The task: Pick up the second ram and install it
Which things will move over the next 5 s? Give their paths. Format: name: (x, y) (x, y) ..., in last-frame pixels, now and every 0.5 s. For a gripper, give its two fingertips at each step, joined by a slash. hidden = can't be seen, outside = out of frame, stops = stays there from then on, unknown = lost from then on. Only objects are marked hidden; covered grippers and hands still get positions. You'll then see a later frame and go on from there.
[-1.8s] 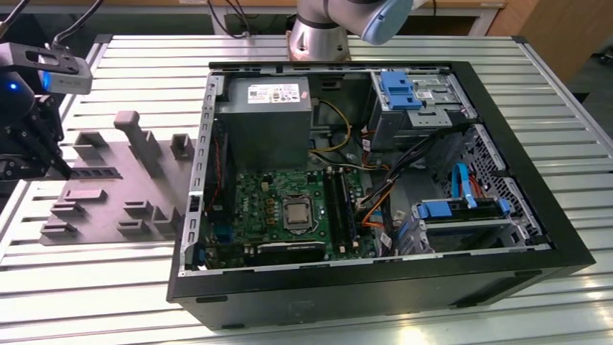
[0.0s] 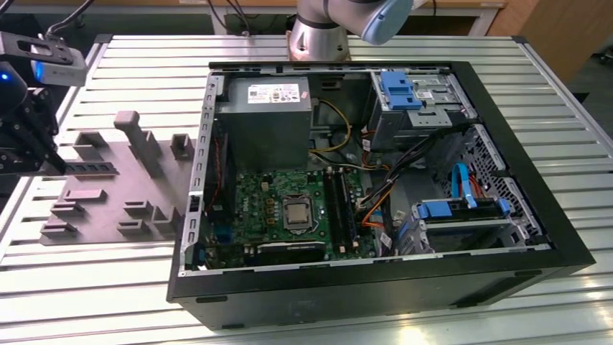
blue RAM stick: (62, 169) (57, 164) (52, 159) (46, 152) (39, 143) (28, 130) (15, 117) (4, 103) (0, 98) stops
gripper: (67, 185)/(66, 187) (62, 181)/(61, 183) (58, 177)/(57, 180) (51, 171)/(50, 174) (42, 163)/(41, 165) (31, 152)/(30, 155) (21, 142)/(20, 144) (8, 129)/(6, 132) (2, 124)/(1, 127) stops

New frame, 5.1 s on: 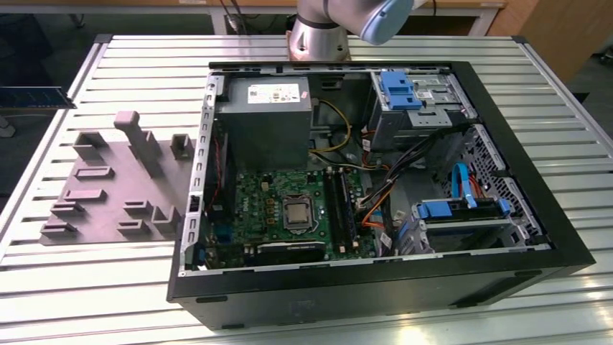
blue RAM stick: (3, 98) (11, 98) (21, 98) (32, 98) (46, 98) (60, 98) (73, 98) (83, 98) (91, 98) (105, 97) (122, 97)
gripper: (7, 124)/(5, 126) (16, 123)/(14, 126) (24, 123)/(23, 126) (36, 123)/(35, 125) (51, 122)/(50, 125) (66, 122)/(64, 124) (78, 121)/(77, 124) (88, 121)/(86, 124) (95, 121)/(94, 123) (106, 121)/(105, 123) (121, 120)/(120, 122)

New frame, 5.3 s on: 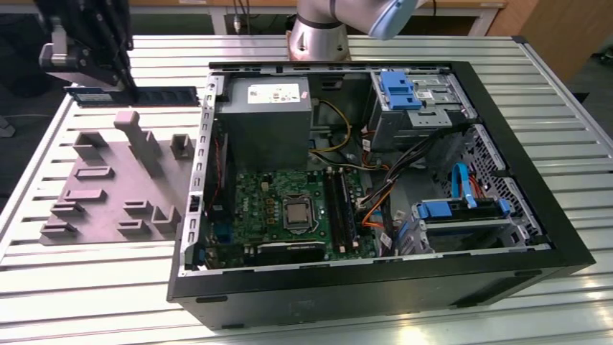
blue RAM stick: (132, 97) (155, 97) (178, 97) (199, 98) (220, 98) (240, 99) (261, 100) (281, 100) (301, 100) (317, 101) (318, 101)
gripper: (133, 119)/(132, 122) (155, 119)/(154, 122) (175, 119)/(175, 121) (196, 119)/(196, 121) (216, 119)/(216, 121) (236, 119)/(236, 121) (256, 118)/(256, 121) (275, 118)/(275, 120) (294, 118)/(294, 120) (309, 118)/(310, 120) (310, 118)/(310, 120)

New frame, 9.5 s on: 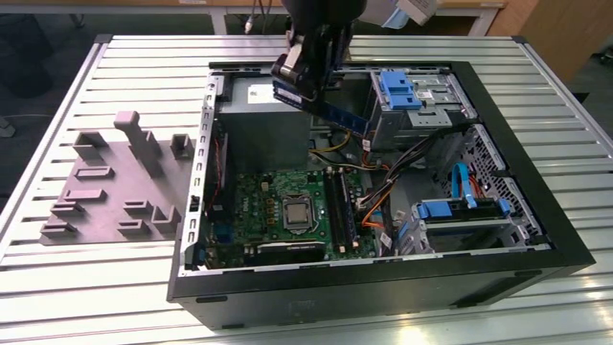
blue RAM stick: (318, 107) (319, 110) (319, 114) (319, 116) (319, 118) (319, 120) (319, 121) (318, 123) (318, 124) (319, 126) (323, 128)
gripper: (312, 122)/(311, 124) (313, 123)/(311, 124) (313, 124)/(311, 125) (314, 125)/(311, 126) (314, 126)/(312, 127) (314, 127)/(312, 128) (315, 128)/(312, 129) (315, 129)/(312, 130) (315, 131)/(313, 131) stops

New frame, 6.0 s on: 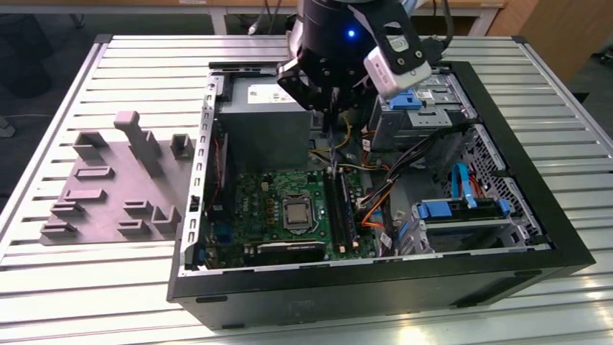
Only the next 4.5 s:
blue RAM stick: (330, 133) (334, 140) (335, 145) (335, 147) (335, 151) (336, 157) (337, 162) (340, 168) stops
gripper: (330, 139)/(327, 139) (334, 143)/(331, 143) (334, 145)/(331, 145) (334, 146)/(331, 146) (333, 149)/(330, 149) (333, 153)/(330, 153) (334, 156)/(332, 157) (339, 160)/(336, 160) stops

